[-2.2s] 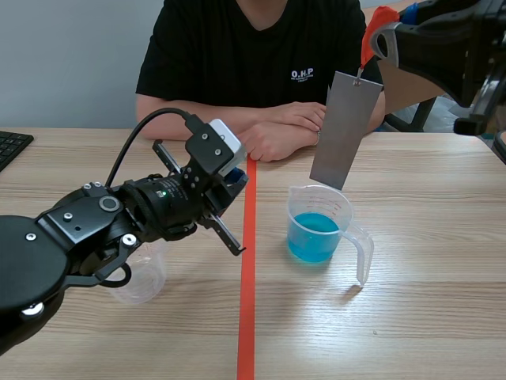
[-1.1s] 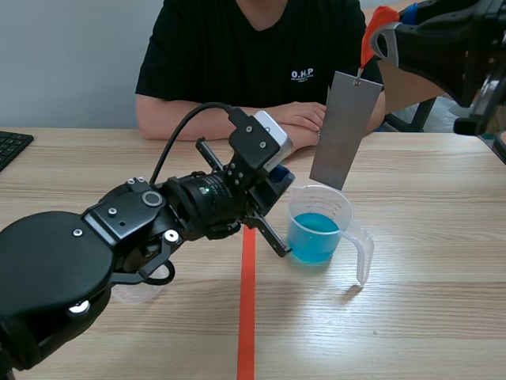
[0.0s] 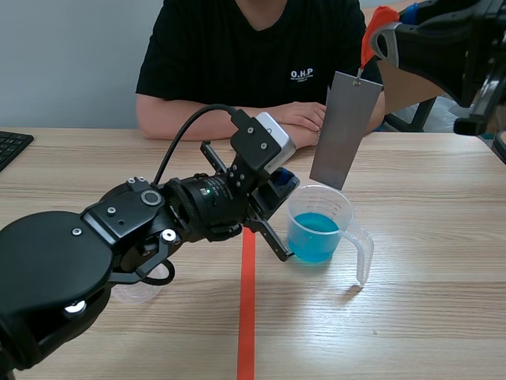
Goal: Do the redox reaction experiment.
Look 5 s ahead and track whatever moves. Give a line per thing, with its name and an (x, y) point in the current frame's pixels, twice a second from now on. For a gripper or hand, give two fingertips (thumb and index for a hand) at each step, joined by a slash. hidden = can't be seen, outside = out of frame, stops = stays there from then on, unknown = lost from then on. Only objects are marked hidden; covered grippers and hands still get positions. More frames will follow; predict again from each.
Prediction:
metal plate with red tape tab: (345, 123) (345, 123) (345, 123) (345, 123) (346, 125) (330, 134) (280, 119) (208, 133) (130, 154) (51, 175) (74, 186)
robot's left gripper: (291, 178)/(291, 178) (277, 183)/(277, 183) (145, 205)/(145, 205) outside outside outside outside outside outside outside outside
robot's right gripper: (381, 41)/(382, 39) (381, 41)/(382, 39) (381, 41)/(382, 39) (381, 41)/(382, 39) (381, 43)/(383, 41) (358, 55)/(360, 53) (305, 33)/(306, 31) (203, 20)/(204, 17) (70, 54)/(72, 51) (1, 69)/(3, 66) (38, 98)/(40, 95)

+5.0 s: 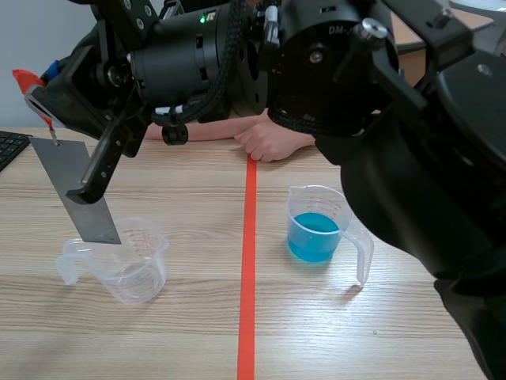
metal plate with red tape tab: (74, 186) (88, 192) (94, 197) (115, 217) (126, 231) (108, 260) (98, 278) stops
robot's left gripper: outside outside outside outside outside outside outside outside outside outside outside/(41, 341)
robot's right gripper: (38, 98)/(40, 95) (56, 111)/(58, 108) (69, 121)/(71, 119) (110, 146)/(111, 144) (108, 181)/(109, 178) (108, 188)/(113, 176) (36, 286)/(70, 194) (65, 262)/(114, 172) (236, 155)/(285, 103) (310, 179)/(369, 128) (341, 231)/(403, 177)

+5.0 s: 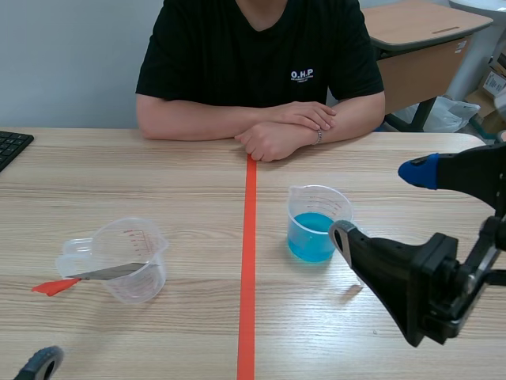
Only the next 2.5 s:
hand on the left: (318, 107)/(335, 113) (318, 107)/(335, 113) (318, 107)/(335, 113) (318, 107)/(335, 113) (318, 107)/(335, 113) (81, 161)/(38, 151)
robot's left gripper: outside/(41, 341) outside/(80, 227) (56, 138)/(126, 197) (72, 153)/(140, 204) stops
robot's right gripper: (341, 231)/(403, 177) (367, 229)/(436, 172) (368, 237)/(435, 179) stops

